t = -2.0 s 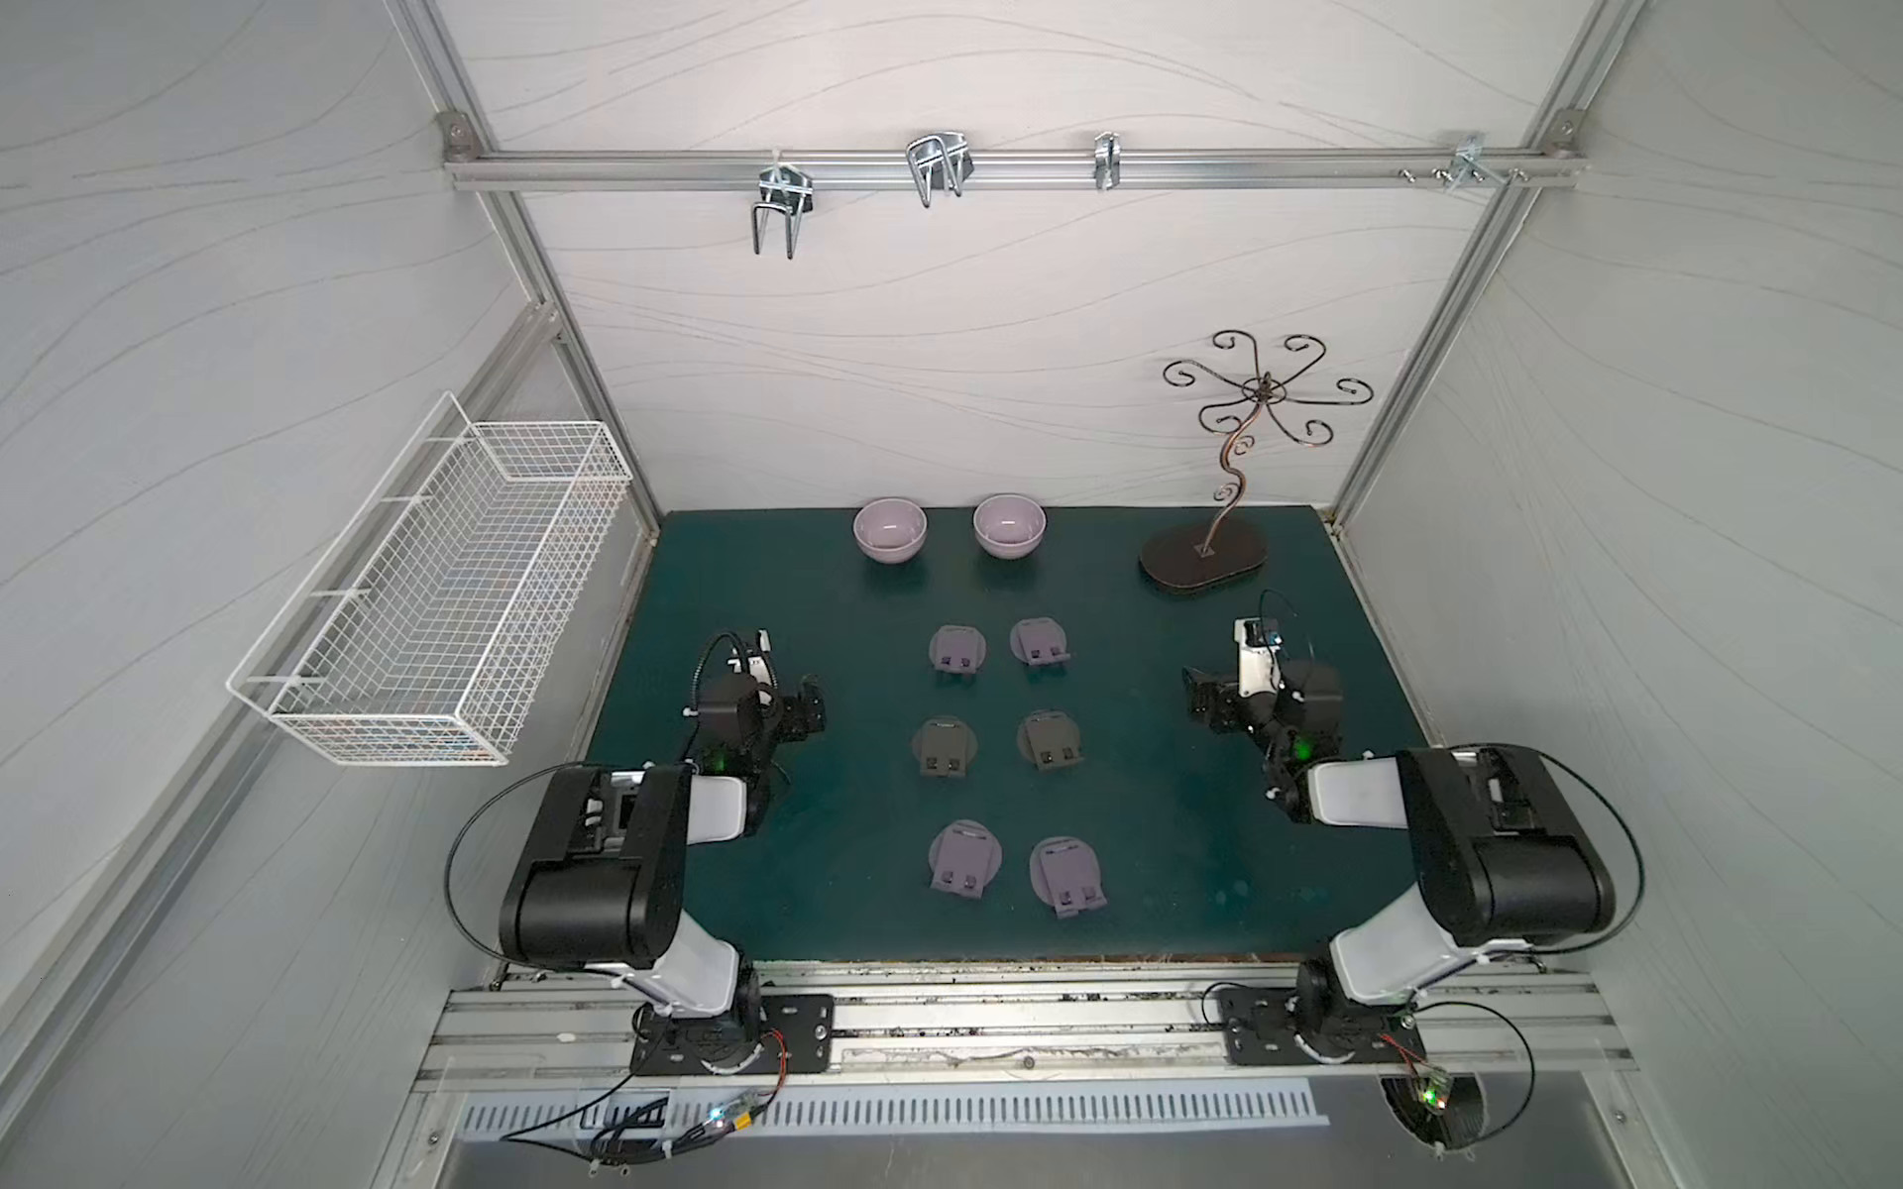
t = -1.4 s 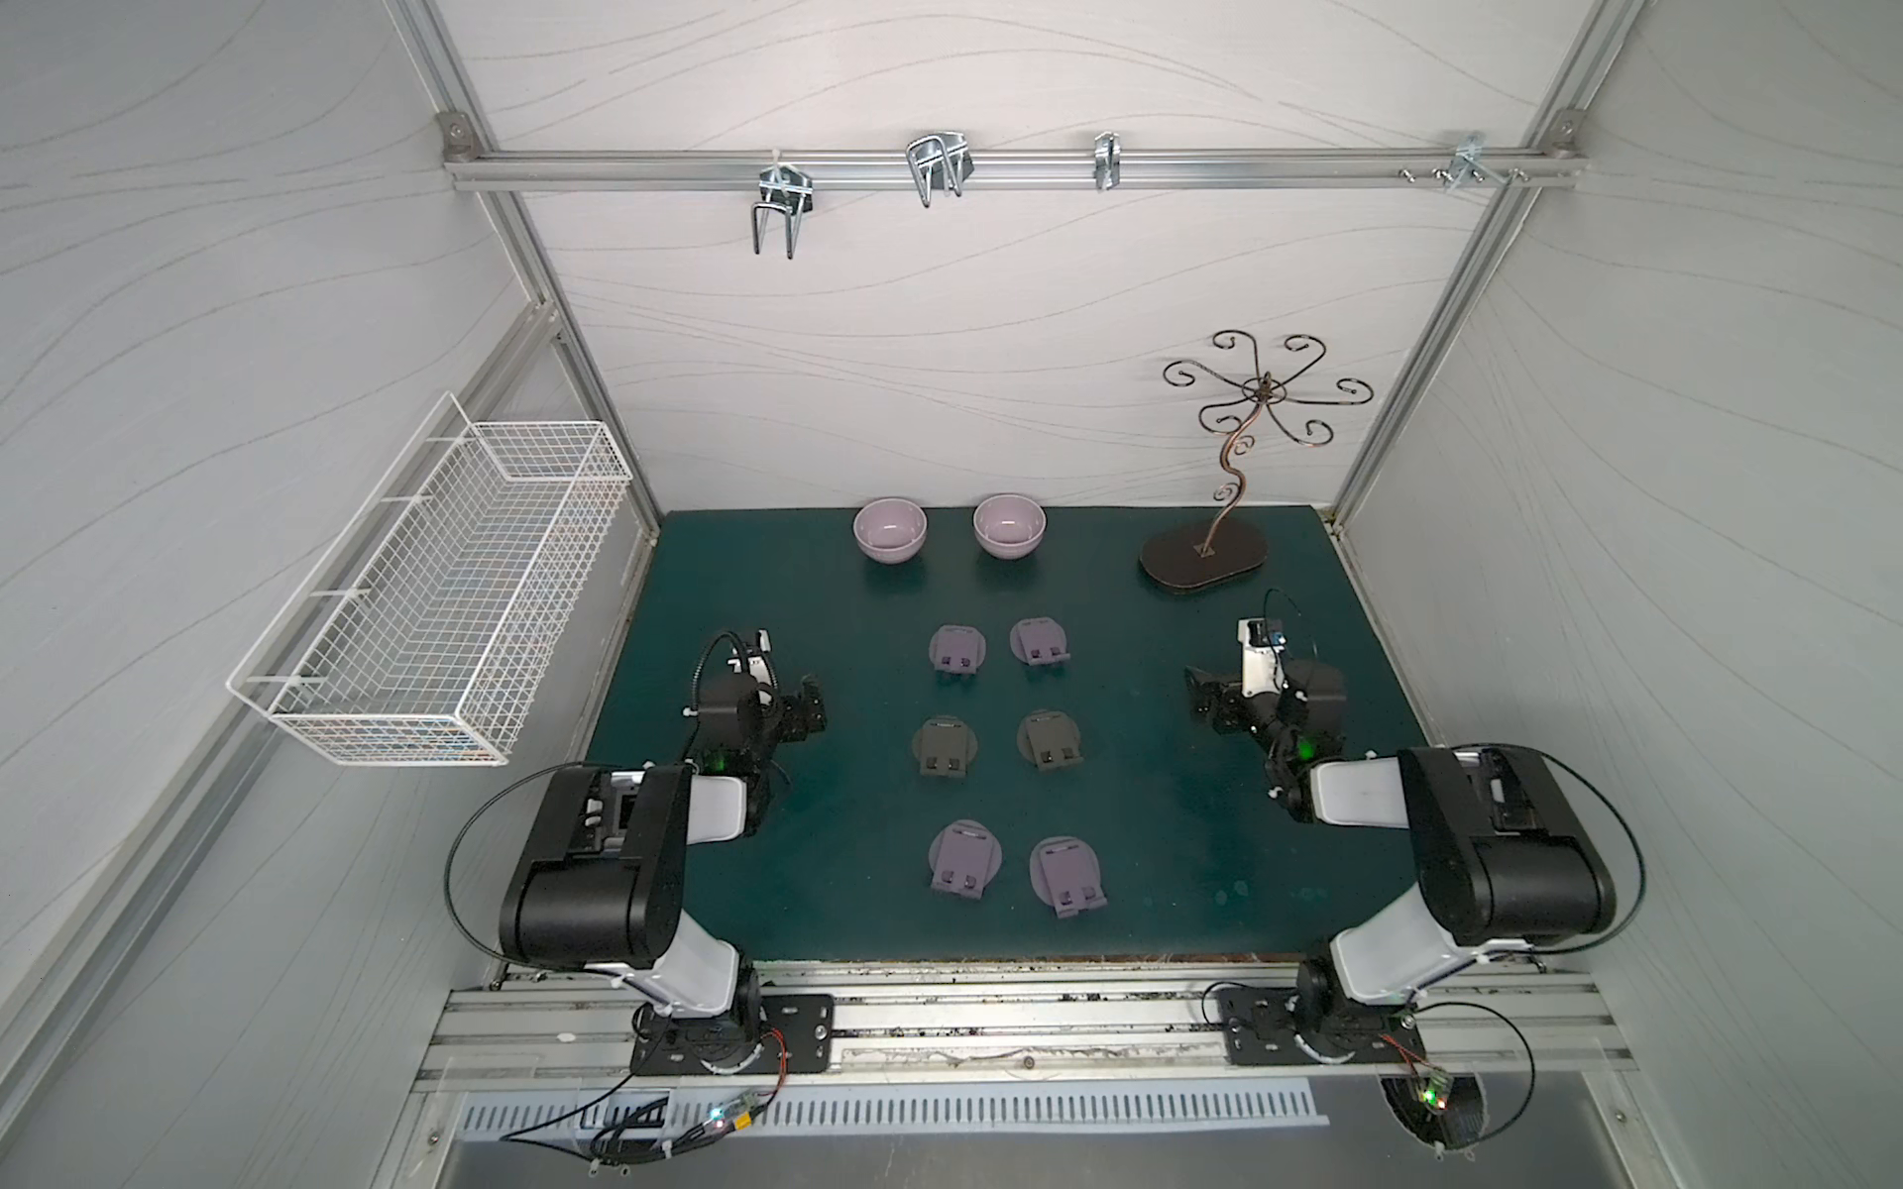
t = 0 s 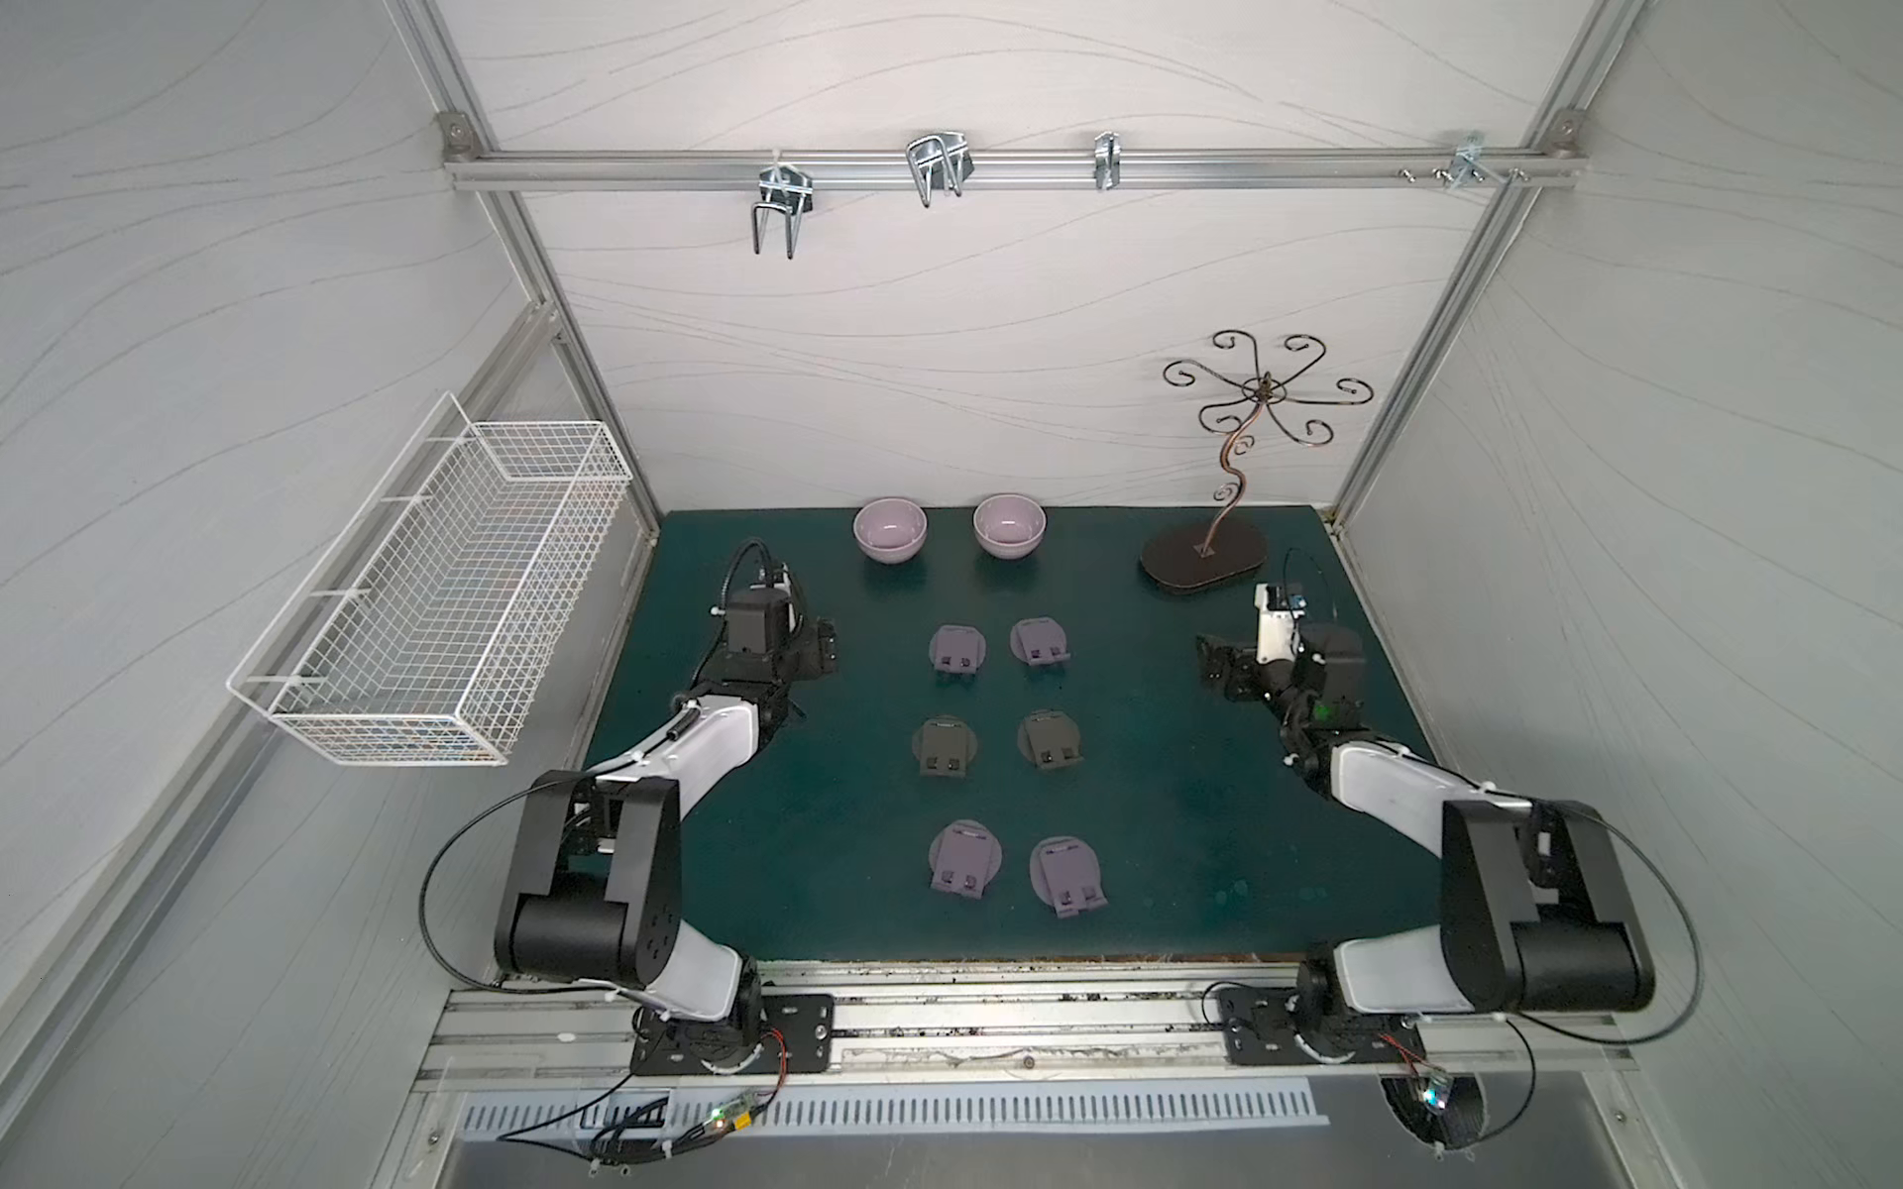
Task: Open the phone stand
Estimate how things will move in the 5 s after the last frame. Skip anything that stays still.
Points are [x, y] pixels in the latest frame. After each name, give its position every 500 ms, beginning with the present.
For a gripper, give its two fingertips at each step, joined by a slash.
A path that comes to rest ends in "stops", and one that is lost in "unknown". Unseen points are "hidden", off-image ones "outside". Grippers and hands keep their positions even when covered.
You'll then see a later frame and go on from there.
left gripper: [836, 663]/[833, 627] [889, 660]/[892, 615] [943, 663]/[946, 627] [979, 665]/[979, 632] [982, 672]/[982, 640] [987, 672]/[987, 642] [990, 672]/[990, 642] [990, 672]/[990, 642] [981, 669]/[983, 643] stops
right gripper: [1204, 678]/[1198, 642] [1267, 612]/[1252, 574] [1163, 589]/[1154, 556] [1097, 592]/[1091, 571] [1070, 618]/[1064, 601] [1050, 630]/[1047, 618] [1044, 630]/[1041, 618] [1038, 633]/[1035, 624] [1043, 624]/[1040, 616] [1048, 616]/[1045, 607] [1056, 594]/[1053, 585]

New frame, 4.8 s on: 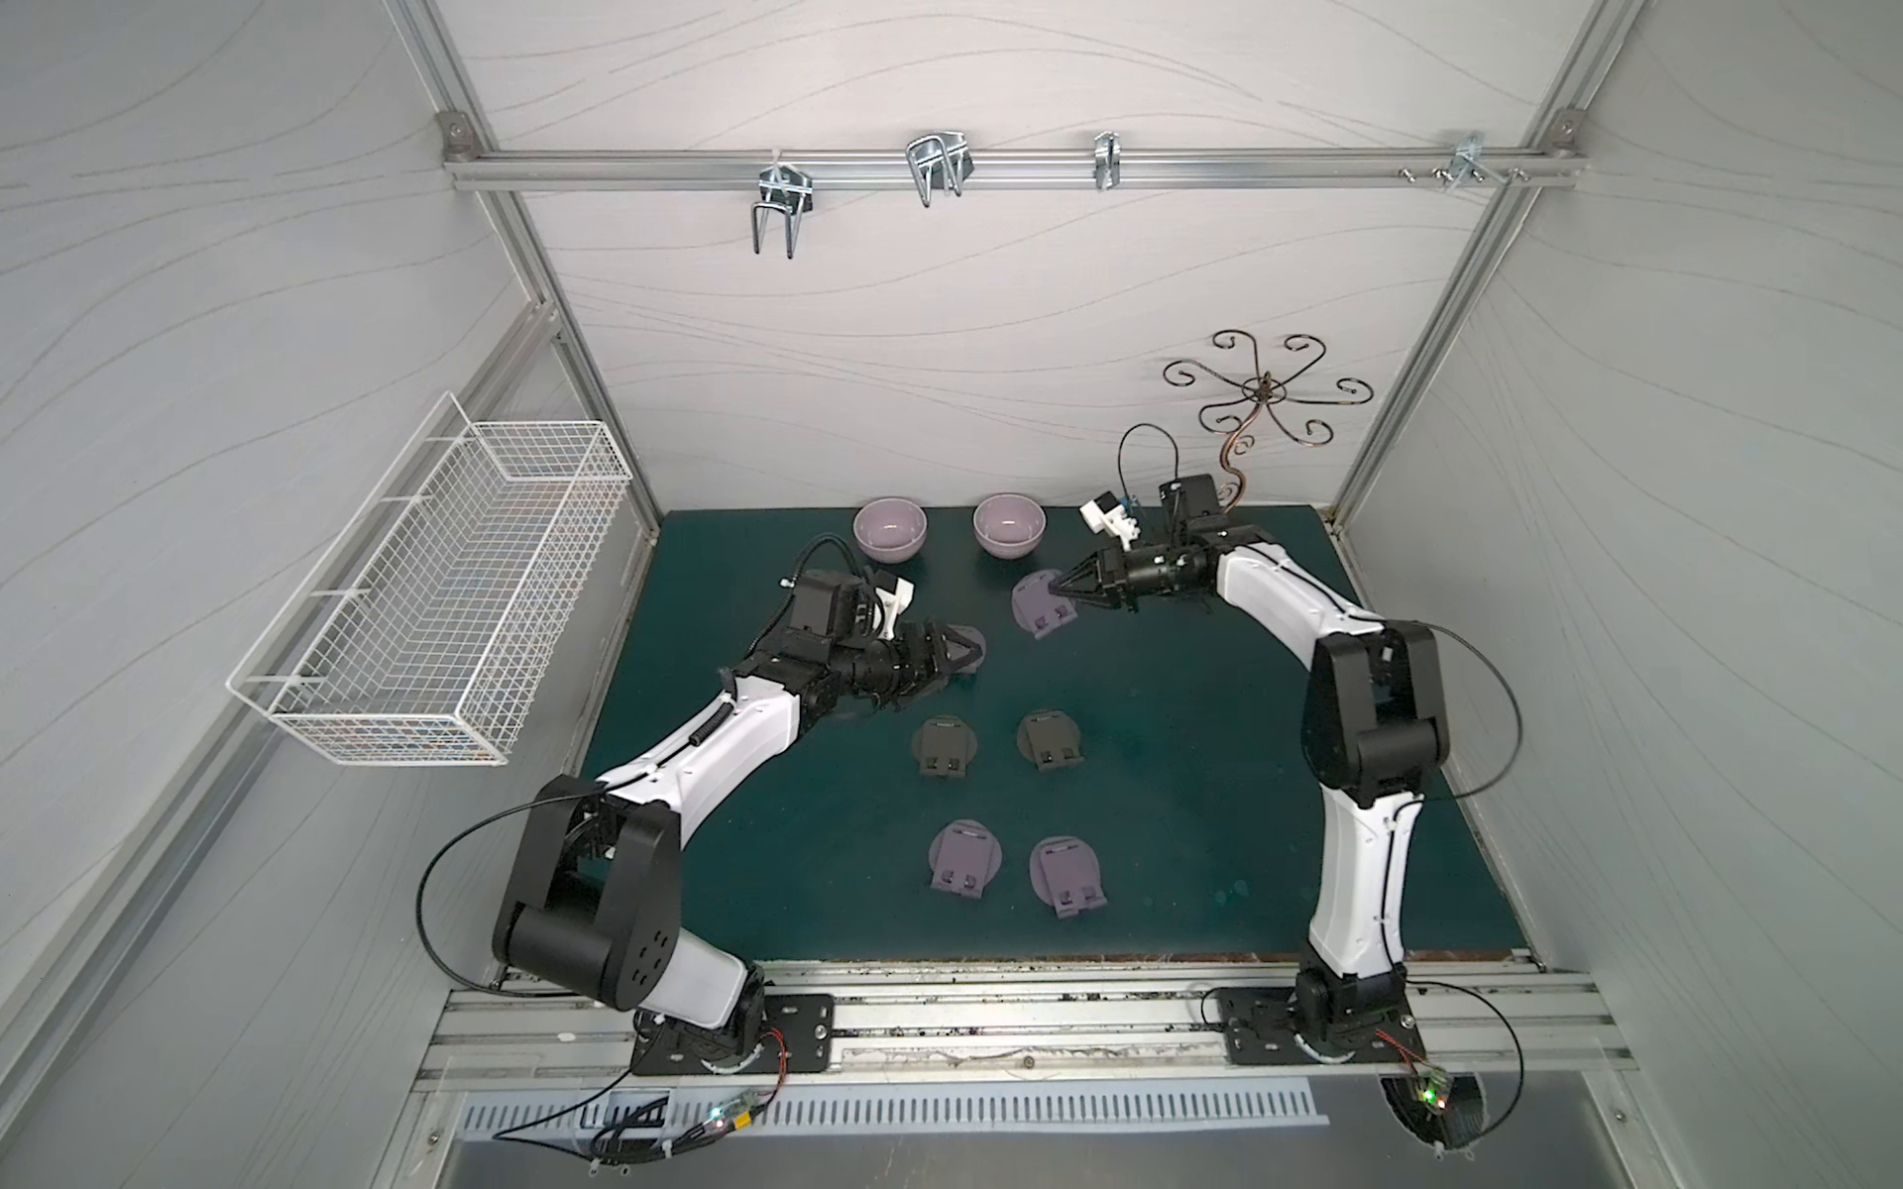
purple folding phone stand: [1044, 603] [1050, 609] [1059, 624] [1053, 621] [1035, 633] [1033, 641] [1035, 651] [1033, 641] [1032, 635] [1053, 648] [1063, 632]
left gripper: [972, 663]/[975, 642] [987, 654]/[990, 636] [987, 657]/[990, 639] [1014, 657]/[1014, 642] [1011, 660]/[1011, 645] [1011, 662]/[1011, 648] [1014, 666]/[1014, 654] [1011, 661]/[1011, 651] [1009, 660]/[1009, 651] [1032, 677]/[1032, 668] [1042, 664]/[1042, 655]
right gripper: [1053, 592]/[1050, 583] [1061, 597]/[1059, 589] [1070, 609]/[1067, 600] [1065, 609]/[1061, 600] [1044, 621]/[1041, 612] [1045, 630]/[1042, 621] [1047, 636]/[1044, 627] [1042, 625]/[1040, 616] [1038, 615]/[1038, 606] [1059, 627]/[1059, 616] [1072, 604]/[1072, 592]

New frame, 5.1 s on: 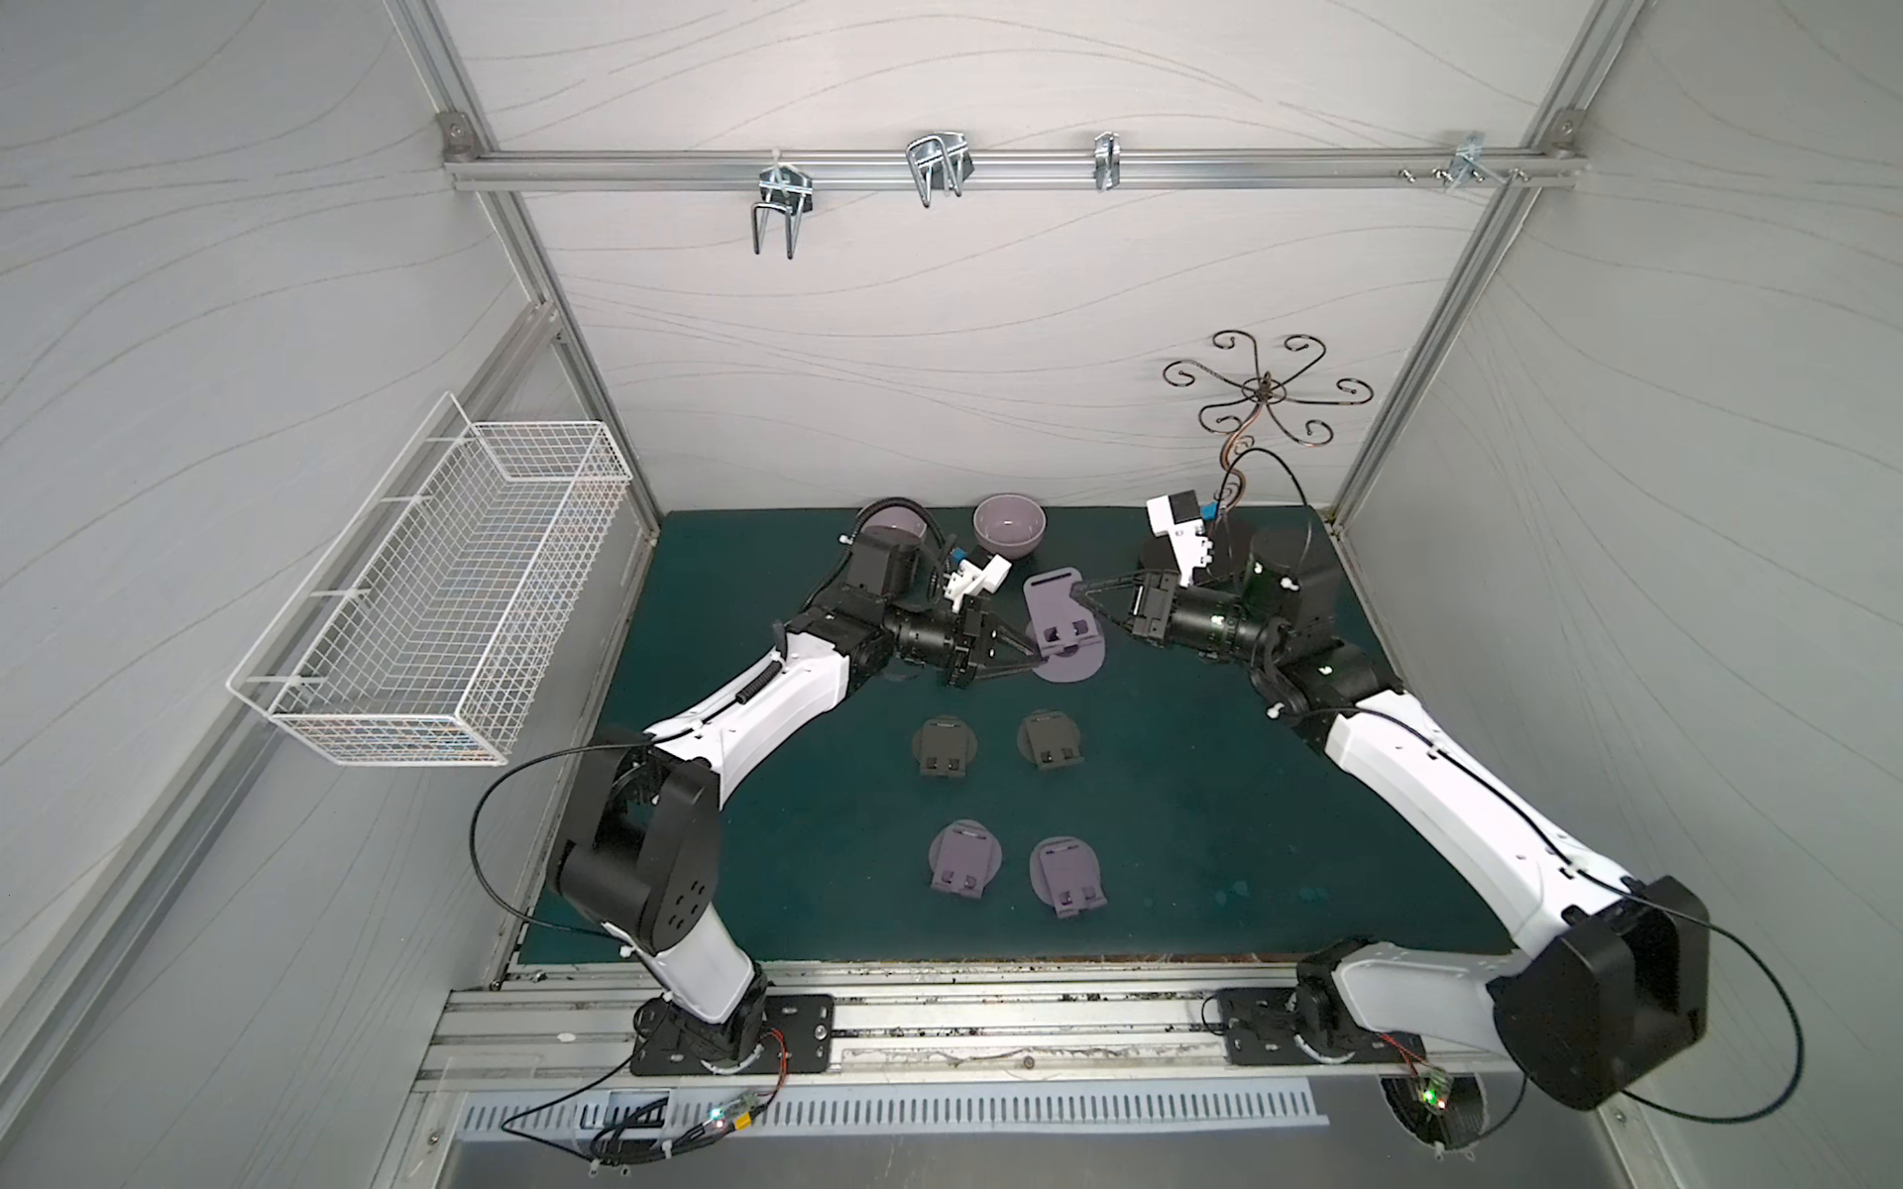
purple folding phone stand: [1065, 627] [1079, 631] [1094, 635] [1092, 634] [1094, 628] [1104, 618] [1099, 613] [1089, 610] [1060, 596] [1037, 585] [1042, 600]
left gripper: [1044, 660]/[1044, 651] [1057, 668]/[1057, 659] [1071, 676]/[1071, 667] [1069, 673]/[1069, 664] [1067, 669]/[1067, 660] [1072, 662]/[1072, 653] [1067, 657]/[1067, 648] [1059, 653]/[1059, 644] [994, 642]/[994, 621] [936, 631]/[936, 598] [941, 633]/[941, 600]
right gripper: [1073, 597]/[1073, 586] [1096, 602]/[1098, 590] [1119, 606]/[1122, 594] [1122, 606]/[1125, 594] [1114, 604]/[1117, 590] [1169, 573]/[1179, 551] [1152, 572]/[1162, 552] [1113, 582]/[1120, 565] [1070, 572]/[1073, 559] [1046, 561]/[1046, 549] [1049, 574]/[1049, 562]

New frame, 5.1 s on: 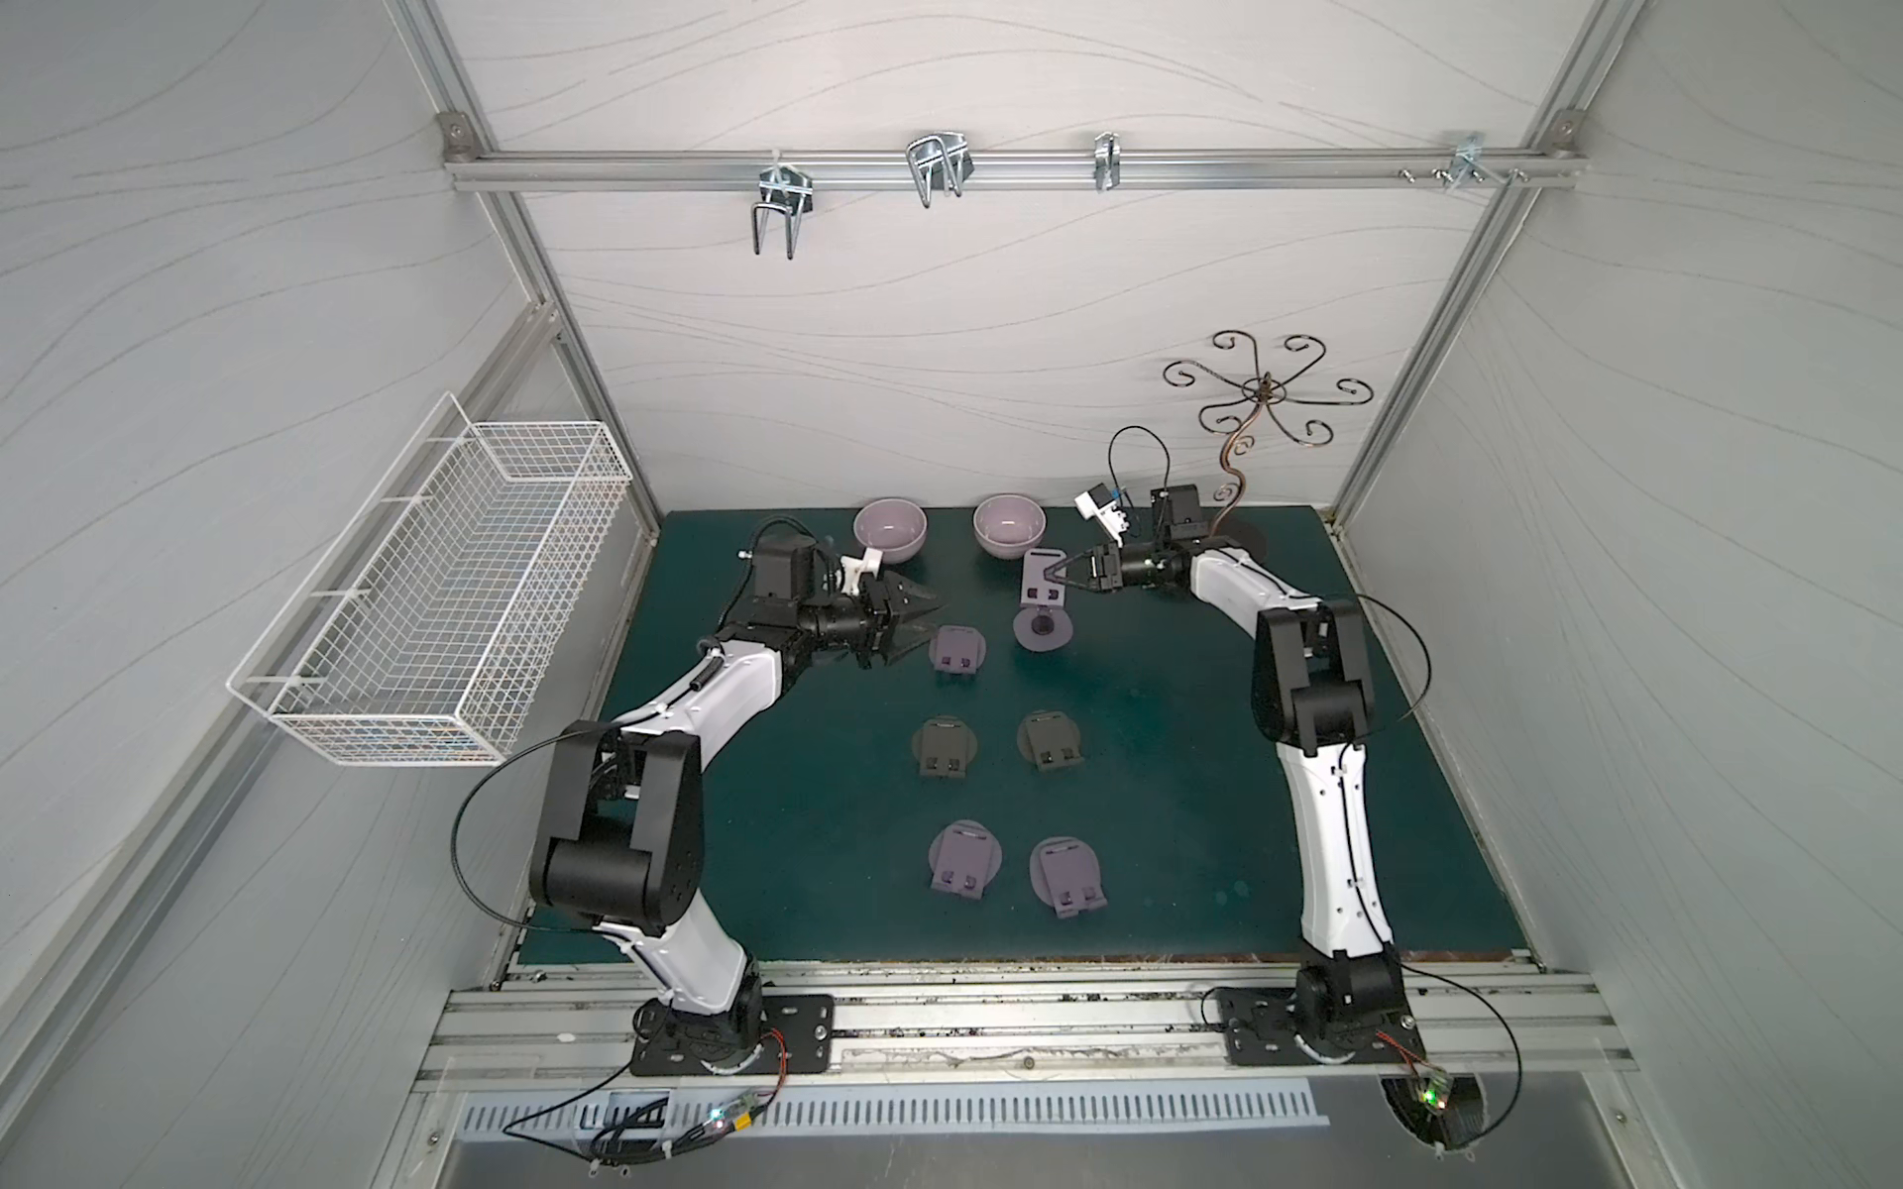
left gripper: [943, 633]/[943, 600] [943, 633]/[943, 600] [943, 638]/[943, 605] [932, 651]/[933, 621] [919, 666]/[921, 640] [906, 681]/[909, 659] stops
right gripper: [1050, 577]/[1050, 565] [1047, 589]/[1047, 577] [1054, 598]/[1054, 584] [1030, 609]/[1029, 595] [999, 620]/[995, 607] [967, 631]/[961, 619] [963, 636]/[957, 624] [957, 627]/[951, 615] [975, 651]/[966, 636] stops

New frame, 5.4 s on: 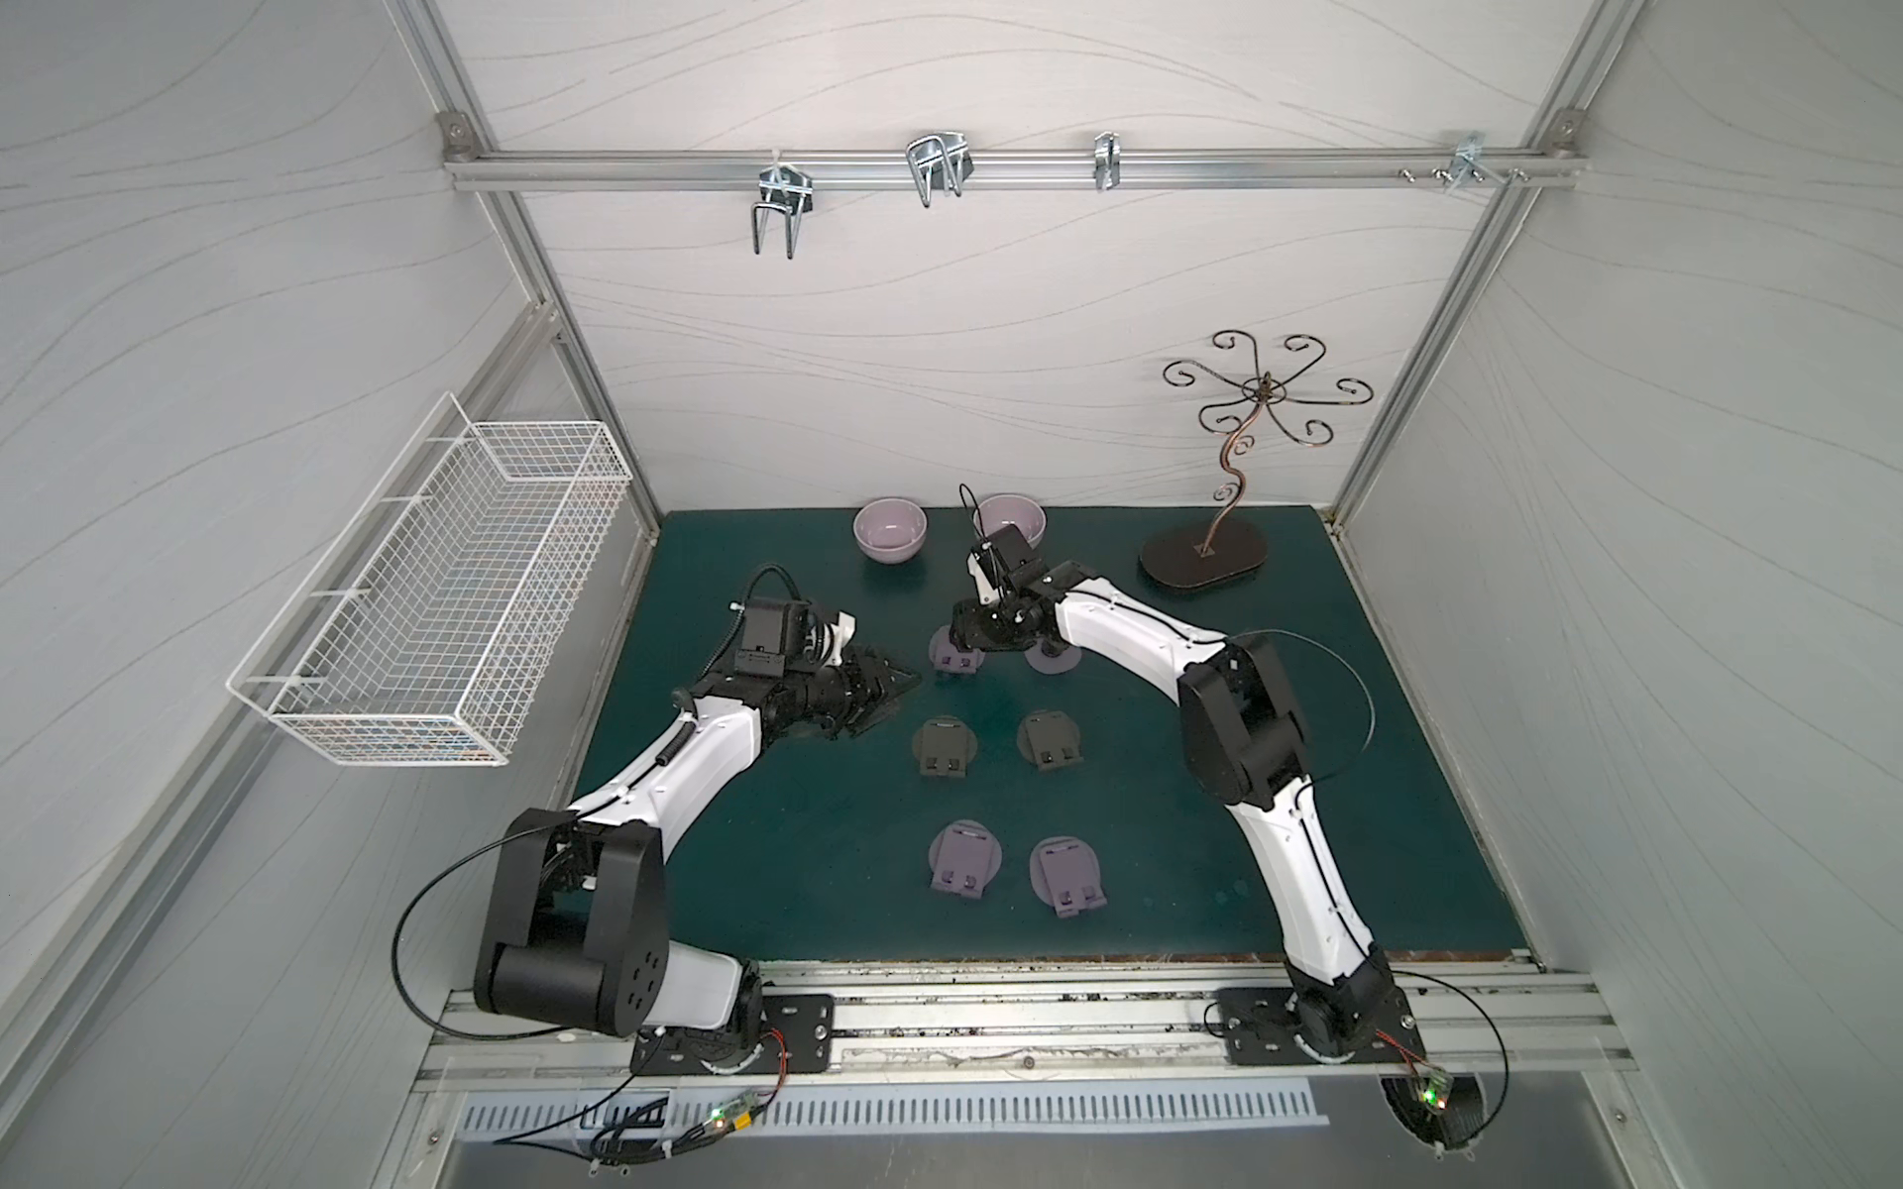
purple folding phone stand: [957, 648] [957, 648] [957, 648] [945, 650] [937, 651] [967, 620] [1010, 606] [1017, 609] stops
left gripper: [916, 690]/[919, 672] [918, 692]/[921, 674] [921, 693]/[924, 675] [922, 693]/[925, 675] [899, 698]/[902, 677] [885, 678]/[885, 655] [926, 679]/[927, 656] [958, 669]/[961, 649] [970, 649]/[973, 628] stops
right gripper: [960, 651]/[948, 636] [960, 651]/[948, 638] [957, 646]/[947, 634] [952, 637]/[943, 625] [941, 631]/[935, 622] [971, 597]/[965, 588] [1010, 580]/[1005, 571] [1018, 584]/[1015, 575] stops

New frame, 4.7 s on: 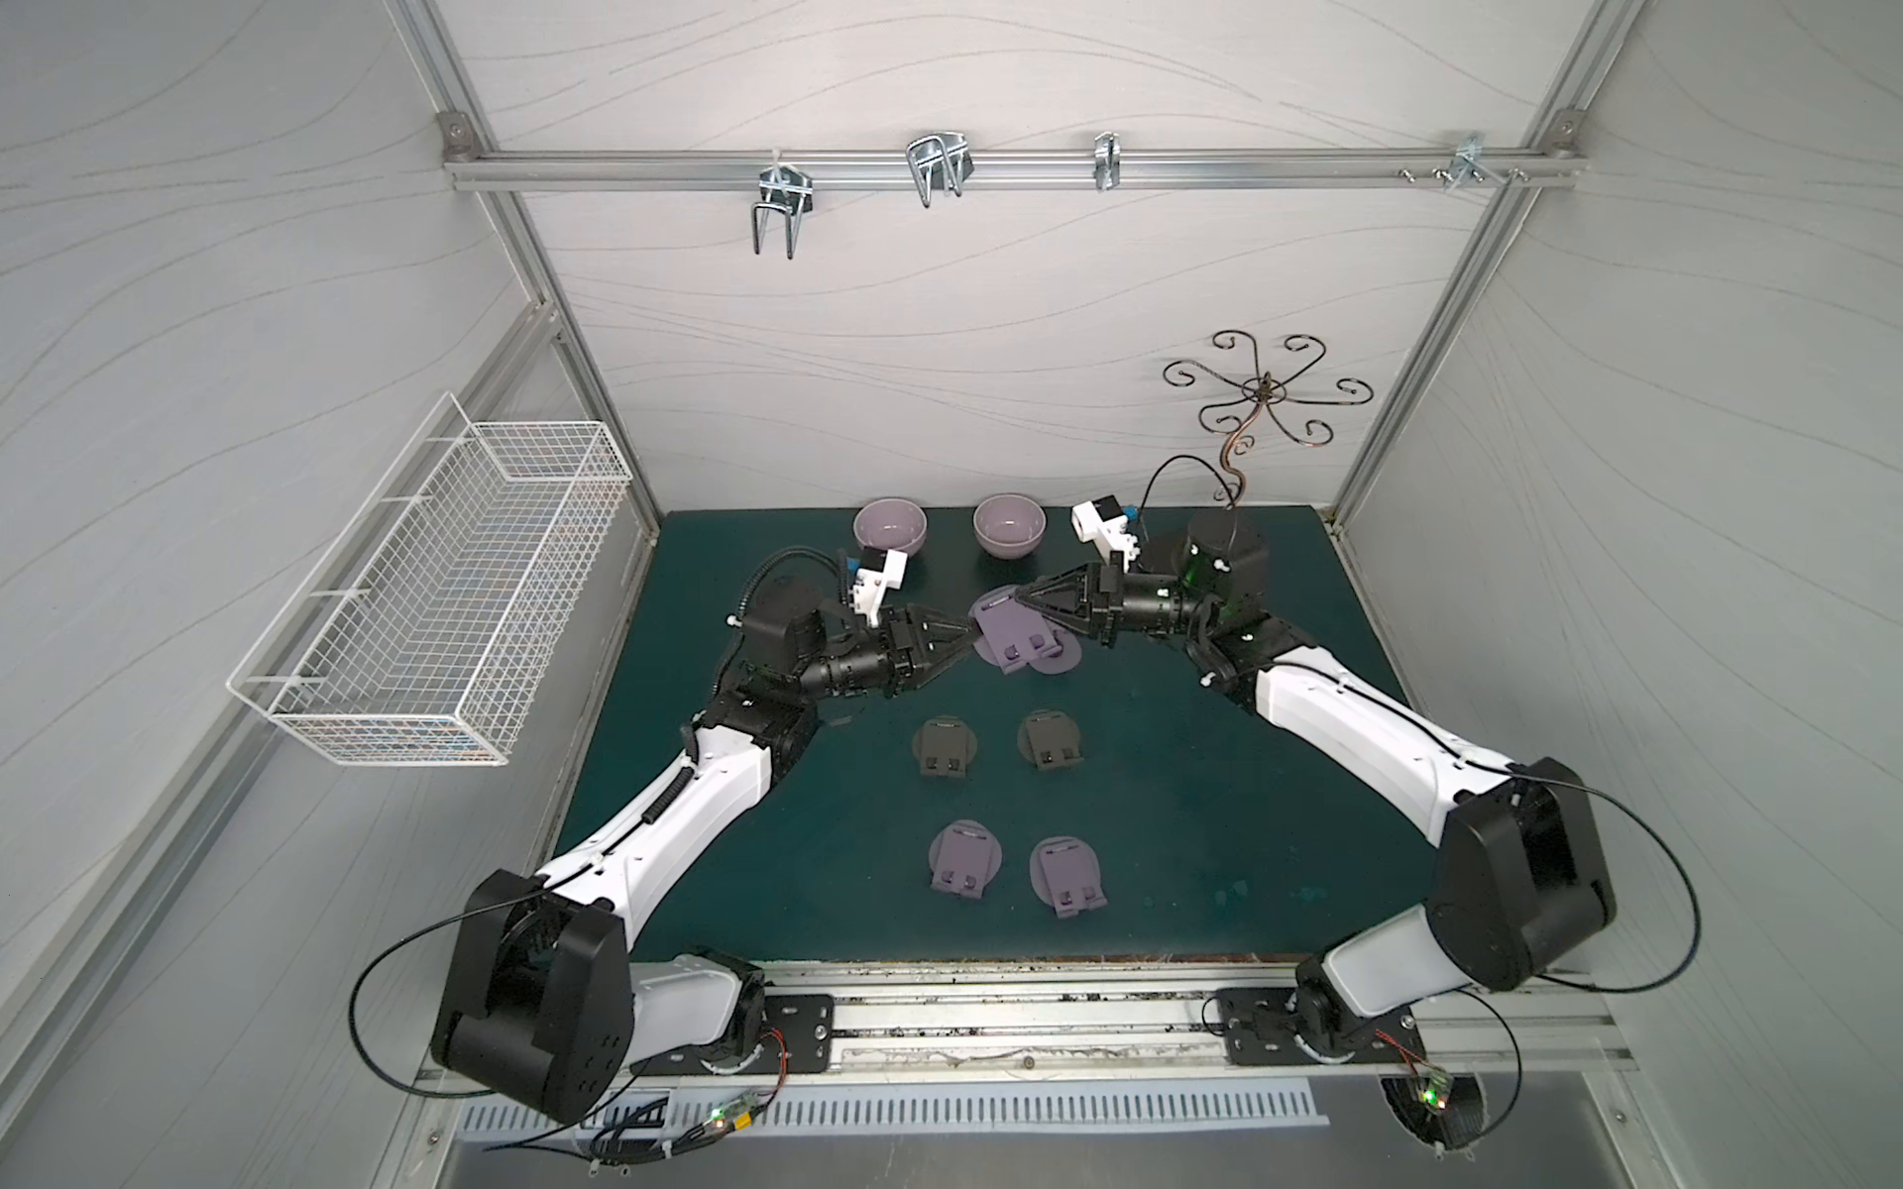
purple folding phone stand: [1011, 627] [1012, 621] [1000, 625] [1002, 627] [1008, 603] [996, 574] [1014, 597] [1018, 602] [1028, 600] [1064, 632] [1077, 670]
left gripper: [978, 639]/[981, 621] [977, 641]/[977, 621] [979, 644]/[979, 625] [981, 642]/[981, 627] [981, 621]/[981, 609] [978, 600]/[978, 589] [990, 630]/[990, 618] [1007, 636]/[1007, 624] [1020, 639]/[1020, 630] [1048, 670]/[1048, 658] [1054, 706]/[1054, 694]
right gripper: [1017, 600]/[1014, 592] [1019, 593]/[1016, 584] [1006, 596]/[1003, 587] [1008, 600]/[1005, 591] [1011, 580]/[1008, 571] [996, 538]/[993, 526] [1002, 556]/[999, 547] [1011, 556]/[1009, 546] [1020, 550]/[1020, 537] [1060, 578]/[1062, 561] [1081, 599]/[1091, 569]

